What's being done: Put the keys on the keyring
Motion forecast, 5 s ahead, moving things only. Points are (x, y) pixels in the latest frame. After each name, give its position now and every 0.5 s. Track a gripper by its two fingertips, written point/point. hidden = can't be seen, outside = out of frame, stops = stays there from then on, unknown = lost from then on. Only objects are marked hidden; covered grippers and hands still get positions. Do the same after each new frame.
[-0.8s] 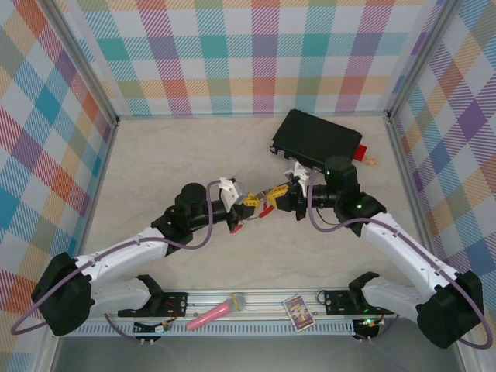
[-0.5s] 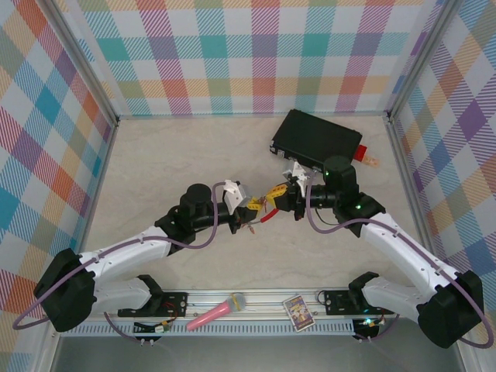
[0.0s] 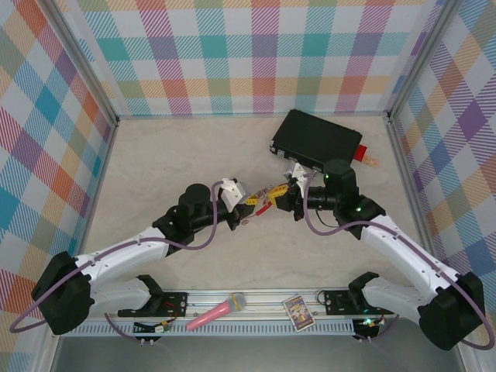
metal keyring with red tags: (260, 202) (261, 203) hidden hidden hidden hidden (245, 187) stops
robot's left gripper: (257, 199)/(258, 200) (258, 201)/(259, 202) (255, 200)/(255, 201) (271, 200)/(271, 201) (265, 201)/(265, 202) (255, 186)/(255, 187) (243, 184)/(249, 191) (235, 163)/(256, 177) (166, 167)/(196, 164) (139, 191)/(165, 182) (151, 188)/(178, 183)
robot's right gripper: (269, 196)/(269, 196) (275, 200)/(275, 200) (279, 210)/(282, 207) (305, 200)/(323, 197) (318, 200)/(346, 200) (314, 201)/(341, 201) (313, 202)/(340, 201) (309, 200)/(336, 198) (315, 187)/(344, 186) (331, 184)/(359, 185) (329, 183)/(356, 183)

